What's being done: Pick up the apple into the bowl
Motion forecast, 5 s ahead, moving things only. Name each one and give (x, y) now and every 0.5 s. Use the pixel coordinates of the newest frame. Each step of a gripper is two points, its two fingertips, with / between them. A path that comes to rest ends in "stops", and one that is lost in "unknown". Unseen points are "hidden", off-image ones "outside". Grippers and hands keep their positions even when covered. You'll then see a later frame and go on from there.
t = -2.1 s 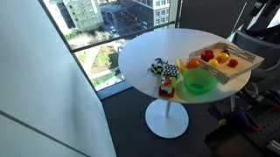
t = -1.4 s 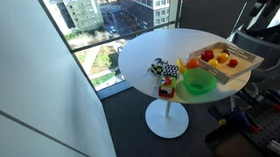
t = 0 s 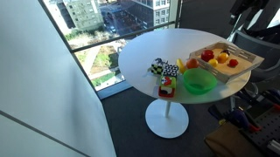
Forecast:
gripper: (248, 21)/(232, 25) (247, 27)/(230, 31) (245, 27)/(229, 31) (244, 29)/(227, 33) (236, 35)/(220, 39) (235, 39)/(220, 43) (233, 42)/(218, 46) (229, 44)/(215, 49) (223, 47)/(210, 51) (218, 49)/(205, 53) (216, 49)/(204, 53)

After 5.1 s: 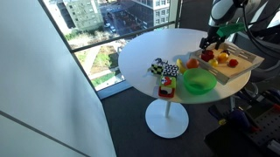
dark red apple: (207, 55) (207, 55) (207, 55) (207, 55) (210, 50) (211, 44) (214, 41) (215, 42) (215, 45) stops
gripper: (216, 50)/(204, 53) (214, 51)/(202, 55) (213, 53)/(202, 57) (212, 53)/(202, 56) (215, 47)/(205, 51) (217, 40)/(207, 44) (220, 37)/(209, 41) (222, 38)/(211, 44) (221, 41)/(211, 47) stops

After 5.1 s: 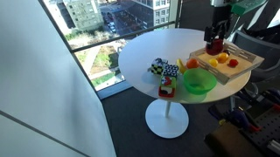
dark red apple: (214, 47) (210, 49) (207, 52) (206, 57) (205, 63) (203, 68) (199, 78) (196, 86) stops
gripper: (220, 43)/(210, 48) (216, 44)/(206, 51) (212, 47)/(203, 54) (211, 52)/(203, 60) (209, 60)/(202, 68) (207, 65)/(201, 73) (205, 67)/(199, 76) (205, 66)/(198, 75) (207, 59)/(198, 68) (216, 50)/(204, 57) (226, 41)/(211, 47)

